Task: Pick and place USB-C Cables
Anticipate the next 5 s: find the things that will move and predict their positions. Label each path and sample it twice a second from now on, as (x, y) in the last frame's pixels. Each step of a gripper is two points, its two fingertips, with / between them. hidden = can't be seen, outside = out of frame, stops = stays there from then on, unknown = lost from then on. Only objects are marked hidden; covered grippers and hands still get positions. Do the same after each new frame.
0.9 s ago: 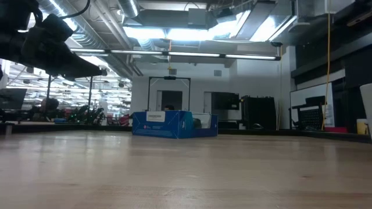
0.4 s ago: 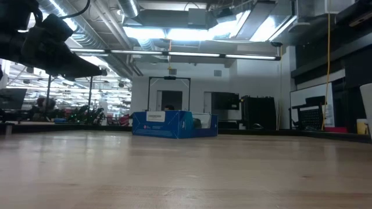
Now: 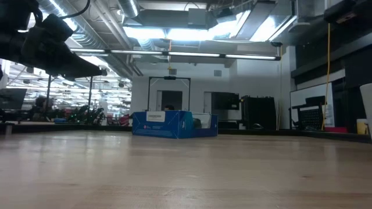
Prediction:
white plastic basket: (368, 110) (368, 110) (368, 110) (368, 110) (368, 110) (368, 110) (368, 110) (362, 114) (351, 121) stops
robot's right gripper: outside outside (349, 8)/(320, 23) (287, 31)/(277, 39) (297, 32)/(287, 46) (298, 7)/(291, 16) outside outside (335, 110)/(335, 110) outside outside

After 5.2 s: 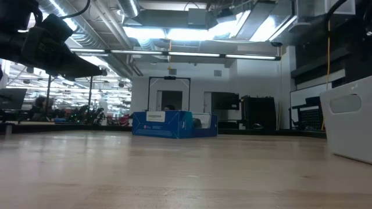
robot's right gripper: outside outside outside outside (325, 11)/(323, 13) (330, 14)/(327, 16) (321, 31)/(319, 33) (309, 43)/(307, 44) (311, 52)/(309, 53) stops

